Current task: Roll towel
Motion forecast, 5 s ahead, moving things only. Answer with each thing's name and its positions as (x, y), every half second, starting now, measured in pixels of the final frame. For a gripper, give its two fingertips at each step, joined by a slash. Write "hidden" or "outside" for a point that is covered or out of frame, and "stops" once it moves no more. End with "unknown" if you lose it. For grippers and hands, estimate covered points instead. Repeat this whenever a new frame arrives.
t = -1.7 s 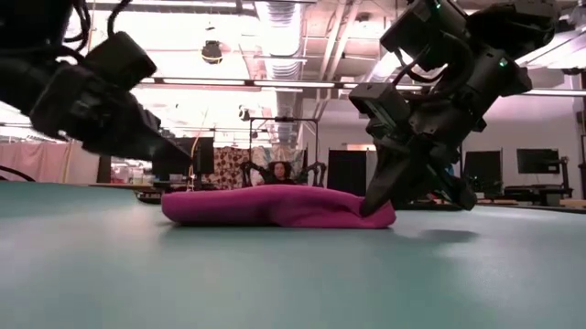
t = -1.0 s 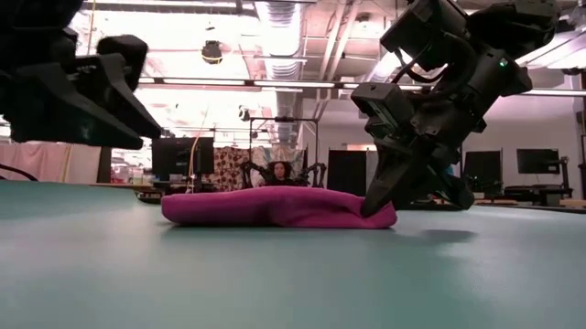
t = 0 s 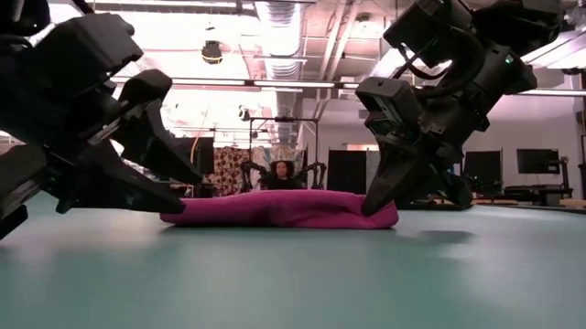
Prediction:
pink towel: (279, 208) (282, 207) (285, 207) (288, 206) (315, 207) (348, 209) (380, 216) (407, 211) (419, 206) (423, 202) (425, 194)
robot's left gripper: (194, 200)/(180, 226) (191, 226)/(183, 242) (178, 217)/(178, 217) (178, 194)/(178, 194) (223, 181)/(223, 181) (226, 158)/(226, 158) (273, 188)/(273, 188) (276, 232)/(276, 232) (273, 236)/(273, 236) stops
robot's right gripper: (352, 214)/(355, 217) (356, 213)/(359, 216) (360, 207)/(362, 211) (366, 193)/(368, 198) (374, 196)/(377, 201) (431, 197)/(433, 202) (475, 223)/(477, 228) (465, 205)/(467, 209) (492, 200)/(494, 202) (522, 189)/(519, 193) (484, 119)/(483, 127)

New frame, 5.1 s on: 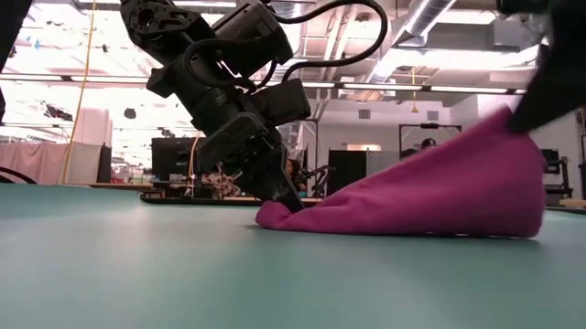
pink towel: (426, 192) (428, 197) (409, 209) (390, 220) (379, 218) (374, 215) (377, 216) (379, 218) (380, 217) (375, 216) (354, 216)
robot's left gripper: (274, 236)/(274, 236) (275, 236)/(275, 236) (274, 236)/(274, 236) (271, 231)/(271, 231) (250, 180)/(250, 180) (261, 113)/(261, 113) (276, 144)/(276, 144) (284, 216)/(284, 216) (272, 234)/(272, 234) (271, 234)/(271, 234) (247, 245)/(247, 245)
robot's right gripper: (499, 133)/(498, 139) (547, 118)/(545, 125) (399, 163)/(400, 163) (436, 256)/(436, 256) (428, 266)/(428, 265) (424, 266)/(424, 265) (423, 266)/(424, 266) (423, 266)/(423, 266) (392, 164)/(392, 164) (391, 222)/(391, 222) (384, 259)/(384, 258)

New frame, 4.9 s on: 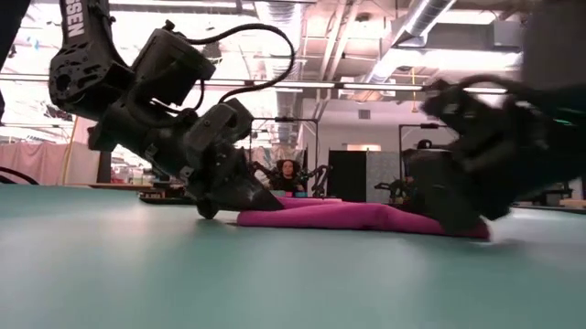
pink towel: (362, 218) (326, 212) (311, 210) (313, 213) (312, 215) (308, 211) (306, 211) (304, 211) (298, 211) (292, 212) (288, 212)
robot's left gripper: (255, 245)/(255, 245) (240, 233)/(240, 233) (256, 158)/(256, 158) (271, 191)/(271, 191) (245, 233)/(245, 233) (246, 219)/(246, 219) (248, 213)/(248, 213) (243, 223)/(243, 223) (232, 226)/(232, 226) (223, 230)/(223, 230) (227, 227)/(227, 227)
robot's right gripper: (393, 256)/(394, 256) (348, 254)/(349, 253) (345, 257)/(345, 256) (344, 256)/(345, 256) (341, 234)/(341, 233) (333, 144)/(334, 144) (323, 195)/(323, 195) (324, 220)/(324, 220) (319, 226)/(319, 226) (316, 233)/(317, 233) (312, 228)/(312, 228)

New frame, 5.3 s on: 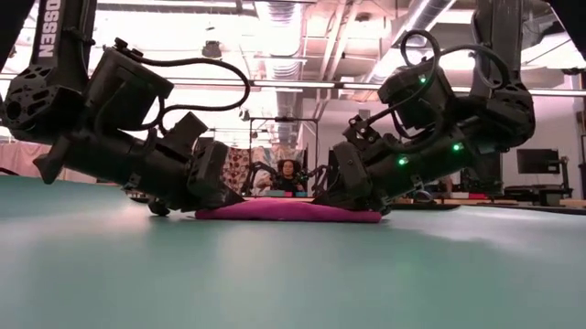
robot's left gripper: (231, 223)/(231, 223) (224, 196)/(224, 196) (224, 179)/(224, 179) (223, 117)/(223, 117) (183, 73)/(183, 73) (179, 86)/(179, 86) (177, 108)/(177, 108) (176, 100)/(176, 100) (154, 90)/(154, 90) stops
robot's right gripper: (310, 223)/(311, 223) (309, 212)/(310, 212) (306, 170)/(306, 170) (315, 73)/(316, 73) (397, 13)/(397, 13) (437, 49)/(437, 49) (447, 74)/(447, 74) (457, 64)/(457, 64) (468, 44)/(468, 45) (485, 61)/(484, 61) (481, 71)/(481, 72)

